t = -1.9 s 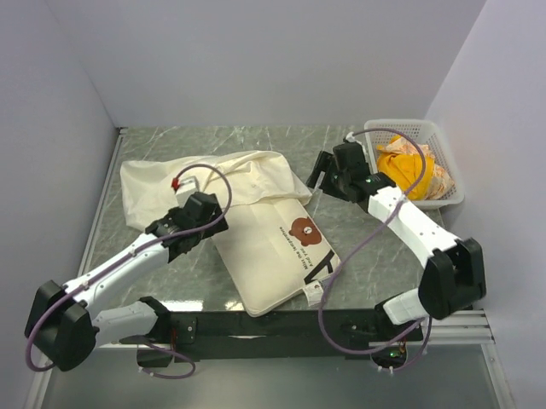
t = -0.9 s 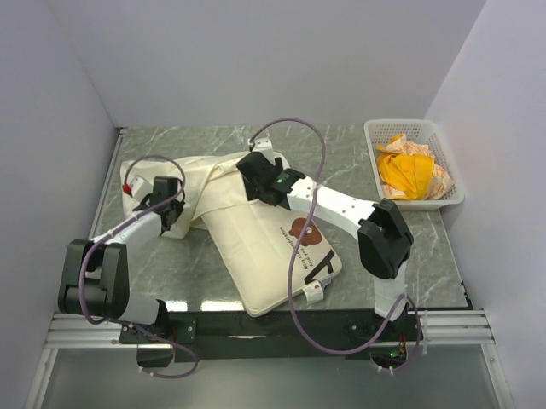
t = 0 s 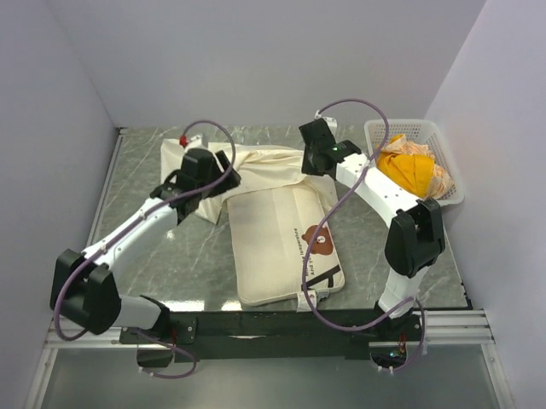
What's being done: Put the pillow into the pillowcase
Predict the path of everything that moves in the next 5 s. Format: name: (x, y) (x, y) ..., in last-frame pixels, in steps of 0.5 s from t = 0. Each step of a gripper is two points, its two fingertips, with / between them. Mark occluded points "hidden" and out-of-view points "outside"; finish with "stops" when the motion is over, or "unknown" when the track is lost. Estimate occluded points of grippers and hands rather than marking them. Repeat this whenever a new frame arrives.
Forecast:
cream pillow with bear print: (282, 233) (282, 233) (282, 233) (282, 233) (282, 233) (282, 233) (281, 233) (281, 233) (285, 218) (271, 209) (267, 193)
cream pillowcase: (243, 174) (242, 173) (241, 173) (241, 173) (241, 173) (241, 173) (243, 173) (243, 173) (242, 172) (224, 193) (217, 198)
robot's left gripper: (219, 184)/(238, 177) (214, 215)/(233, 205) (225, 196)/(243, 192) (240, 186)/(260, 190) (241, 188)/(264, 197) (240, 187)/(263, 199) (243, 177)/(251, 180) (249, 185)/(249, 185) (267, 210)/(267, 210) (284, 213)/(284, 213) (275, 152)/(275, 152)
robot's right gripper: (310, 170)/(310, 170) (271, 202)/(291, 199) (290, 225)/(313, 225) (295, 245)/(316, 249) (292, 256)/(313, 262) (293, 261)/(313, 267) (291, 278)/(308, 285) (284, 281)/(298, 295) (295, 262)/(296, 263) (313, 211)/(313, 211) (333, 171)/(333, 171)

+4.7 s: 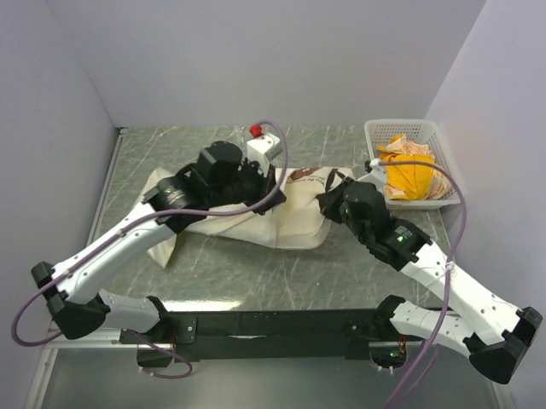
cream pillow with bear print: (259, 207) (275, 181) (275, 166) (237, 214) (236, 216) (236, 216) (226, 216) (217, 215) (214, 212) (223, 203) (261, 178)
cream pillowcase: (212, 209) (221, 189) (269, 140) (210, 175) (209, 176) (209, 176) (207, 176) (203, 176) (202, 176) (212, 171) (263, 157)
robot's left gripper: (287, 198)/(287, 198) (275, 117)/(275, 117) (270, 162)/(270, 162) (231, 236)/(247, 235) (249, 215)/(277, 226) (266, 228)/(291, 246) (258, 233)/(258, 233) (235, 237)/(235, 237) (231, 232)/(231, 232) (242, 221)/(242, 221) (257, 200)/(258, 200)
robot's right gripper: (319, 196)/(319, 196) (342, 169)/(342, 169) (295, 202)/(295, 202) (255, 256)/(276, 254) (304, 190)/(324, 198) (291, 203)/(308, 210) (289, 203)/(306, 209) (268, 216)/(285, 218) (263, 207)/(279, 210) (277, 189)/(277, 189) (296, 202)/(296, 202)

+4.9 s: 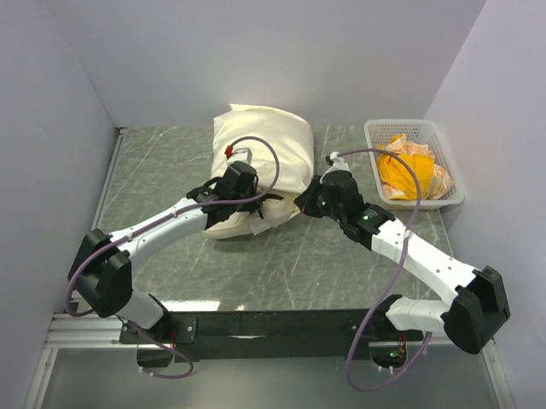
cream pillow with bear print: (260, 177) (263, 185) (266, 187) (269, 187) (269, 187) (269, 187) (269, 187) (266, 182) (262, 158) (265, 178) hidden
cream pillowcase: (263, 157) (264, 158) (266, 162) (267, 162) (267, 162) (267, 162) (267, 162) (266, 160) (259, 157) (258, 170) (229, 134)
robot's left gripper: (256, 199)/(256, 199) (219, 211)/(236, 206) (193, 240)/(207, 233) (208, 232)/(217, 228) (209, 243)/(219, 238) (207, 233)/(218, 228) (206, 225)/(215, 221) (209, 213)/(209, 213) (177, 125)/(177, 125) (152, 59)/(152, 59) (105, 12)/(105, 12)
robot's right gripper: (295, 201)/(295, 201) (309, 206)/(309, 206) (323, 202)/(323, 202) (326, 200)/(326, 200) (325, 200)/(325, 200) (325, 199)/(325, 199) (324, 199)/(324, 199) (325, 196)/(325, 196) (341, 120)/(341, 120) (362, 82)/(362, 82) (324, 74)/(324, 74)

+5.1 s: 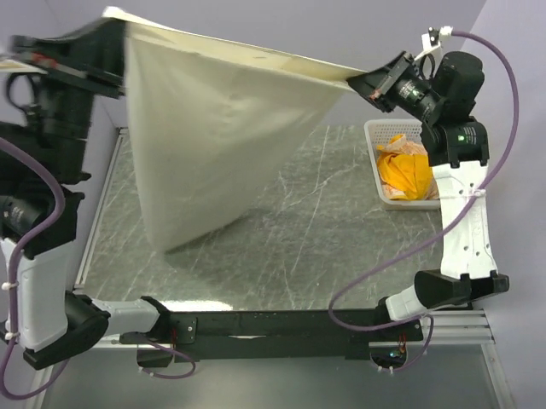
cream pillowcase: (220, 123) (256, 180) (254, 174) (236, 200) (244, 209) (246, 210) (245, 210) (256, 205) (260, 188) (261, 175) (260, 176)
robot's left gripper: (124, 7)/(124, 7) (246, 88)/(246, 88) (232, 69)/(232, 69) (269, 136)/(273, 137) (179, 198)/(197, 177) (171, 241)/(182, 220) (183, 223)/(183, 223) (185, 213)/(204, 200) (190, 237)/(212, 224) (214, 261)/(240, 254) (203, 274)/(227, 263)
robot's right gripper: (347, 80)/(347, 80) (333, 119)/(345, 130) (326, 152)/(345, 148) (274, 215)/(293, 216) (301, 201)/(324, 208) (304, 219)/(326, 226) (313, 214)/(313, 214) (322, 181)/(322, 181) (315, 140)/(315, 140) (316, 127)/(316, 127) (316, 129)/(316, 129)

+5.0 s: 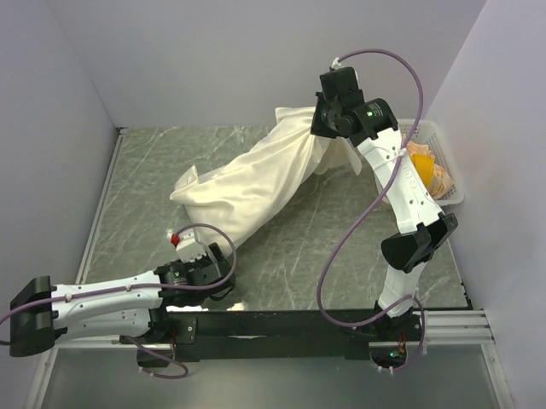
cream pillowcase: (260, 176) (271, 176) (257, 204) (250, 212) (242, 222) (245, 228) (242, 227) (233, 212) (237, 171) (238, 169) (232, 174)
robot's left gripper: (203, 274)/(227, 263) (216, 238)/(216, 238) (146, 183)/(146, 183) (182, 159)/(182, 159) (182, 175)/(182, 175) (190, 209)/(190, 209) (180, 201)/(180, 201) (140, 158)/(140, 158) (91, 133)/(91, 133) (79, 110)/(79, 110) (110, 96)/(110, 96)
robot's right gripper: (316, 129)/(316, 129) (325, 127)/(325, 127) (319, 148)/(319, 148) (315, 136)/(338, 142) (333, 150)/(354, 161) (309, 151)/(326, 162) (297, 159)/(308, 165) (317, 132)/(317, 132) (359, 100)/(359, 100) (387, 91)/(387, 91) (348, 103)/(350, 106)

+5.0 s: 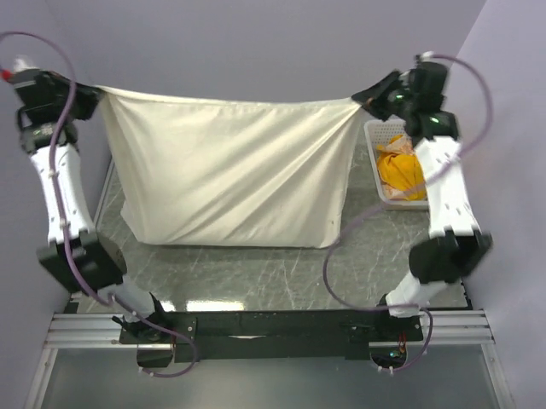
cream pillowcase: (232, 171) (230, 192) (232, 195) (235, 192) (240, 187) (244, 190) (241, 180) (236, 164) (244, 164) (248, 132) (231, 200)
robot's left gripper: (103, 90)/(103, 90) (130, 156)/(145, 135) (129, 243)/(140, 215) (132, 249)/(135, 230) (107, 190)/(107, 190) (142, 256)/(147, 232) (151, 243)/(154, 228) (107, 169)/(107, 169) (108, 131)/(108, 131) (100, 64)/(100, 64) (102, 196)/(102, 180)
robot's right gripper: (353, 98)/(354, 99) (330, 149)/(350, 164) (322, 235)/(340, 244) (311, 242)/(322, 248) (335, 193)/(335, 193) (335, 195)/(335, 195) (332, 202)/(332, 202) (352, 147)/(352, 147) (372, 128)/(372, 128) (376, 72)/(376, 72) (352, 197)/(358, 204)

